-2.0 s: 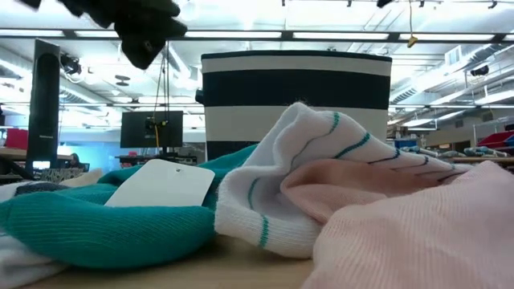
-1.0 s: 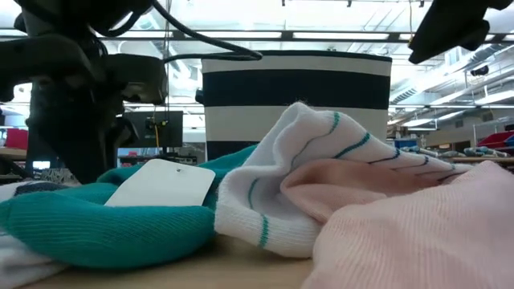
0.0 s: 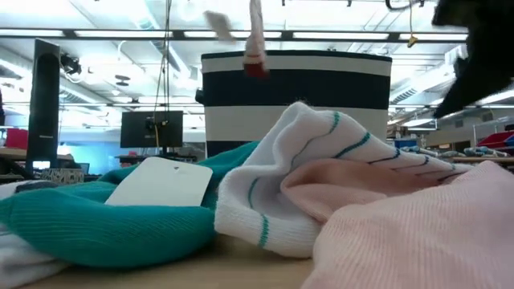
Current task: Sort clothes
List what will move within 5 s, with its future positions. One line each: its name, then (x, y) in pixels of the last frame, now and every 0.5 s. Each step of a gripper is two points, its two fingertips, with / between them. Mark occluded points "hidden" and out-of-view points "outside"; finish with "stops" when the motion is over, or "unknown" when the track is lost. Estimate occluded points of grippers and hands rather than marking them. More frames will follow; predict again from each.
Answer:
beige sock with maroon trim: (254, 34) (263, 16) hidden hidden hidden hidden hidden hidden hidden hidden hidden
teal sock with tag: (201, 175) (201, 175) (201, 175) (201, 175) (201, 175) (201, 175) (201, 175) (229, 128) (277, 49) (296, 13) hidden
robot's left gripper: outside outside (248, 40)/(251, 38) (245, 40)/(248, 33) outside outside (221, 9)/outside (210, 36)/(206, 19) (199, 60)/(194, 45) (196, 67)/(191, 52) (196, 67)/(191, 53)
robot's right gripper: (436, 109)/(432, 114) (420, 145)/(416, 152) (418, 146)/(414, 154) (431, 142)/(423, 152) (423, 75)/(410, 94) (367, 41)/(352, 62) (340, 124)/(328, 134) (327, 147)/(326, 147) (312, 9)/(312, 9) outside (322, 64)/(324, 65)

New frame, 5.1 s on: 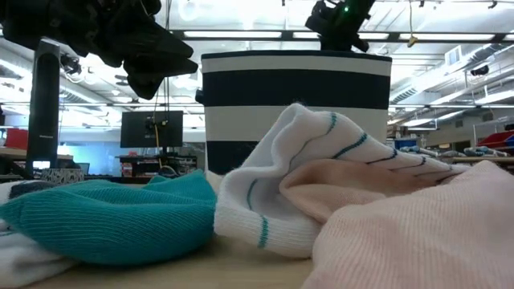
teal sock: (115, 219) (115, 219) (115, 219) (115, 219) (119, 216) (147, 180) (189, 121) (231, 63) hidden hidden hidden
white striped sock: (50, 233) (50, 233) (50, 233) (50, 233) (55, 230) (60, 227) (65, 225) (69, 223) stops
robot's left gripper: (196, 67)/(191, 53) (196, 67)/(191, 53) (195, 83)/(191, 67) (186, 147)/(182, 135) (166, 208)/(162, 202) (176, 120)/(176, 120) outside outside (240, 57)/(243, 56) (235, 42)/(240, 38) (217, 15)/(219, 7)
robot's right gripper: (319, 70)/(323, 71) (337, 37)/(345, 42) (377, 5)/(383, 16) (399, 14)/(402, 24) (405, 22)/(406, 37) (417, 53)/(414, 70) (422, 80)/(417, 96) (421, 83)/(416, 98) (421, 83)/(416, 99) (421, 84)/(416, 99) (418, 65)/(410, 84)

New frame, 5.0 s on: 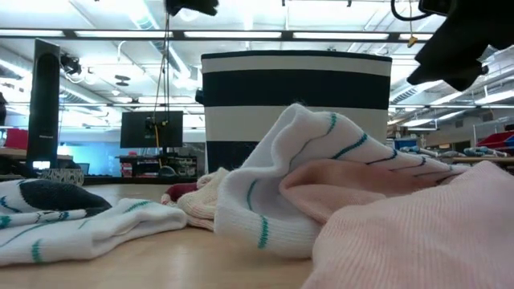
beige sock with maroon trim: (220, 200) (220, 200) (220, 200) (230, 191) (277, 134) (304, 48) (326, 44) hidden hidden hidden hidden
white striped sock: (71, 222) (71, 222) (71, 222) (71, 222) (71, 222) (71, 222) (71, 222) (71, 222) (71, 222) (69, 219) (65, 211)
robot's left gripper: (217, 15)/(219, 7) (182, 31)/(178, 17) (159, 67)/(154, 53) (157, 73)/(152, 58) (158, 71)/(154, 56) (162, 83)/(158, 71) (169, 82)/(167, 72) (169, 81)/(167, 70) (153, 54)/(146, 38) (121, 106)/(112, 94) (69, 197)/(50, 191)
robot's right gripper: (418, 65)/(410, 84) (399, 43)/(387, 66) (309, 102)/(308, 113) (269, 209)/(273, 208) (304, 126)/(304, 126) (317, 25)/(317, 26) (335, 31)/(336, 31) (343, 40)/(350, 43) (380, 26)/(386, 34) outside/(396, 9) outside/(407, 5)

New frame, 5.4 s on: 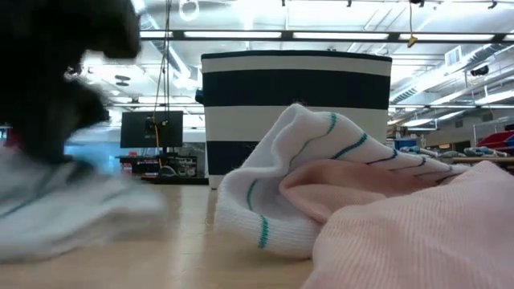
white striped sock: (61, 205) (135, 43) (251, 2) hidden hidden hidden hidden hidden hidden hidden hidden
white striped sock: (321, 178) (321, 178) (321, 178) (321, 178) (321, 178) (321, 178) (321, 178) (321, 178) (326, 173) (326, 145) (317, 81)
robot's left gripper: (49, 172)/(48, 172) (134, 21)/(134, 21) outside (254, 27)/(254, 26) (247, 45)/(251, 40) (246, 9)/(249, 2) (233, 50)/(234, 41) (208, 87)/(206, 78) (195, 114)/(192, 105) (197, 110)/(195, 100) (201, 101)/(200, 91)
robot's right gripper: outside/(414, 3) (447, 43)/(444, 51) (446, 128)/(442, 139) (432, 124)/(426, 138) (434, 124)/(427, 138) (432, 118)/(423, 133) (410, 35)/(398, 59) (404, 53)/(388, 73) (415, 194)/(403, 194) (382, 130)/(382, 131) (340, 24)/(340, 24)

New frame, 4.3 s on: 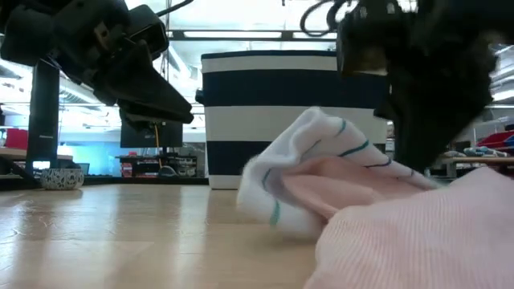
white striped sock: (329, 170) (321, 107) (312, 43) hidden hidden hidden hidden hidden hidden hidden hidden
pink sock: (413, 228) (414, 229) (415, 231) (416, 231) (416, 231) (416, 231) (416, 231) (416, 231) (419, 232) (424, 193) (383, 141)
robot's left gripper: (191, 118)/(189, 109) (202, 101)/(201, 90) (201, 102)/(200, 91) (201, 102)/(199, 92) (201, 103)/(199, 93) (202, 101)/(200, 90) (219, 80)/(217, 66) (277, 81)/(274, 67) (333, 185)/(334, 184) (337, 133)/(337, 133) outside
robot's right gripper: (404, 191)/(403, 191) (358, 45)/(358, 45) outside (322, 21)/(323, 22) (315, 70)/(322, 70) (334, 17)/(341, 25) (373, 0)/(374, 15) (396, 30)/(393, 48) (433, 38)/(425, 65) (444, 26)/(433, 56) (439, 67)/(428, 87)

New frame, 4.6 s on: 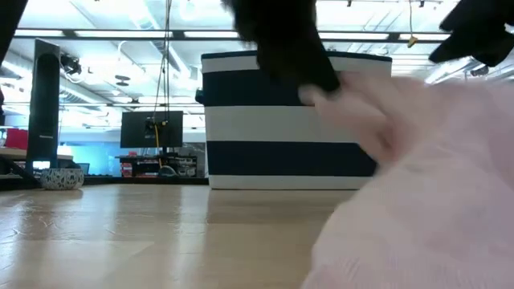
pink sock: (426, 183) (373, 131) (319, 78) (288, 47) hidden hidden hidden hidden hidden hidden hidden
robot's left gripper: (334, 95)/(334, 95) outside (280, 5)/(280, 5) (271, 55)/(272, 54) (263, 84)/(267, 81) (258, 69)/(262, 66) outside (209, 5)/outside (165, 69)/(162, 62) (151, 96)/(145, 89) (150, 94)/(145, 87)
robot's right gripper: (444, 30)/(433, 59) (434, 70)/(425, 90) (427, 75)/(419, 92) (422, 77)/(414, 93) (421, 76)/(414, 92) (438, 80)/(421, 94) (440, 81)/(419, 91) (428, 76)/(411, 88) (418, 77)/(404, 89) (415, 73)/(403, 85) (416, 36)/(409, 48)

